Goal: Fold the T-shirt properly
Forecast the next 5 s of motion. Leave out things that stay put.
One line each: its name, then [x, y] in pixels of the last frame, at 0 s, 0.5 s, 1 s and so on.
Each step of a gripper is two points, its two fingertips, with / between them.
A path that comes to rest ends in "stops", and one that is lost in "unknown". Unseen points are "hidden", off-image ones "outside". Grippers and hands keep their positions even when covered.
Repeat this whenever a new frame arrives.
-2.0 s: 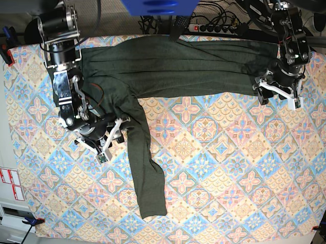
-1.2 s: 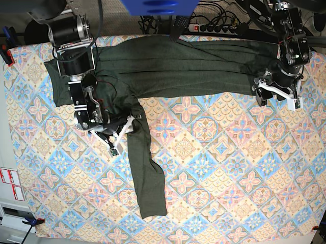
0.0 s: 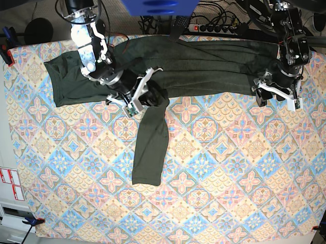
dark green long-sleeved T-shirt: [157, 78] [158, 75] [158, 75] [158, 75] [158, 75] [158, 75] [158, 75] [160, 72] [161, 69] stops
robot's left gripper: [274, 97]/[257, 101] [269, 97]/[253, 101] [237, 132]/[219, 131] [191, 146]/[174, 143] [180, 135]/[163, 133] [164, 131]/[148, 128] [153, 126]/[152, 126] [191, 132]/[190, 132] [229, 108]/[228, 108] [254, 77]/[253, 77] [258, 66]/[254, 66]
robot's right gripper: [153, 95]/[152, 95] [161, 68]/[160, 69] [166, 71]/[160, 79] [135, 95]/[127, 101] [123, 99]/[114, 104] stops

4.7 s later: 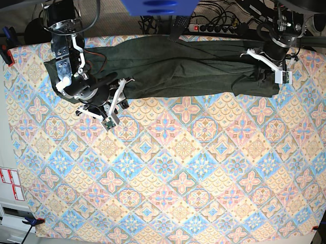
robot's left gripper: [256, 74]/[255, 74] [272, 67]/[260, 67] [286, 70]/[272, 71] [285, 71]/[272, 73] [269, 66]/[257, 67] [257, 66]/[246, 66] [250, 65]/[243, 65] [271, 67]/[255, 67] [276, 69]/[257, 68] [275, 66]/[254, 64] [259, 66]/[238, 64]

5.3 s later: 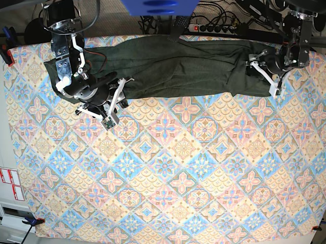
dark green long-sleeved T-shirt: [160, 68] [157, 68] [168, 73] [171, 74] [161, 73] [152, 73] [150, 73] stops
robot's left gripper: [244, 64]/[232, 63] [247, 74]/[244, 74] [269, 84]/[267, 85] [247, 85]/[245, 85] [203, 76]/[200, 75] [181, 68]/[178, 67] [182, 66]/[169, 60] [231, 90]/[216, 88] [222, 98]/[207, 98] [193, 90]/[188, 88] [202, 87]/[194, 84]
robot's right gripper: [124, 98]/[115, 104] [124, 99]/[115, 104] [124, 99]/[115, 104] [108, 106]/[99, 110] [85, 104]/[75, 107] [80, 105]/[71, 107] stops

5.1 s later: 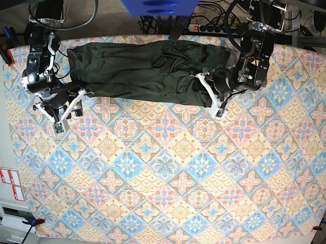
robot's left gripper: [205, 88]/[194, 84] [204, 92]/[191, 87] [176, 84]/[171, 82] [148, 75]/[143, 72] [190, 90]/[184, 88] [167, 73]/[162, 71] [165, 81]/[160, 77] [204, 85]/[198, 83] [208, 78]/[202, 76] stops
robot's right gripper: [81, 107]/[71, 109] [81, 106]/[71, 108] [81, 105]/[71, 108] [80, 105]/[71, 107] [74, 101]/[64, 103] [74, 100]/[64, 101] [67, 93]/[57, 94] [73, 79]/[62, 82] [75, 76]/[64, 78] [76, 66]/[66, 68] [90, 67]/[80, 67]

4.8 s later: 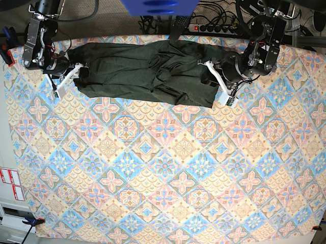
dark green long-sleeved T-shirt: [150, 72] [153, 72] [157, 72] [155, 73] [151, 75] [148, 77] [146, 79] [148, 78] [152, 78] stops
robot's left gripper: [208, 79]/[202, 77] [208, 79]/[202, 77] [208, 79]/[202, 77] [208, 81]/[203, 79] [212, 88]/[206, 86] [211, 88]/[205, 86] [212, 81]/[206, 80] stops
robot's right gripper: [90, 67]/[80, 68] [100, 66]/[90, 67] [116, 62]/[107, 63] [93, 76]/[91, 76] [77, 94]/[76, 94] [99, 88]/[98, 89] [130, 89]/[128, 90] [135, 76]/[134, 78] [159, 73]/[156, 81] [119, 98]/[112, 105] [128, 70]/[124, 76]

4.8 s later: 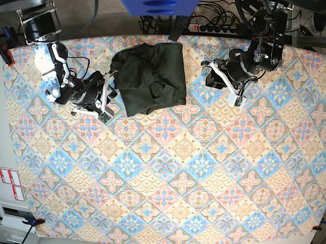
robot's left gripper: [212, 82]/[206, 80] [212, 82]/[206, 80] [222, 88]/[216, 86] [243, 96]/[237, 95] [215, 84]/[209, 82] [185, 61]/[179, 58] [169, 59]/[163, 55] [163, 50]/[158, 46] [176, 51]/[172, 47] [176, 52]/[171, 48] [180, 60]/[175, 56]
robot's right gripper: [112, 87]/[107, 92] [145, 58]/[142, 65] [137, 94]/[133, 101] [153, 88]/[149, 94] [178, 91]/[174, 97] [142, 132]/[137, 137] [136, 113]/[131, 118] [142, 102]/[137, 108] [143, 96]/[139, 101] [135, 111]/[132, 114] [135, 106]/[133, 108]

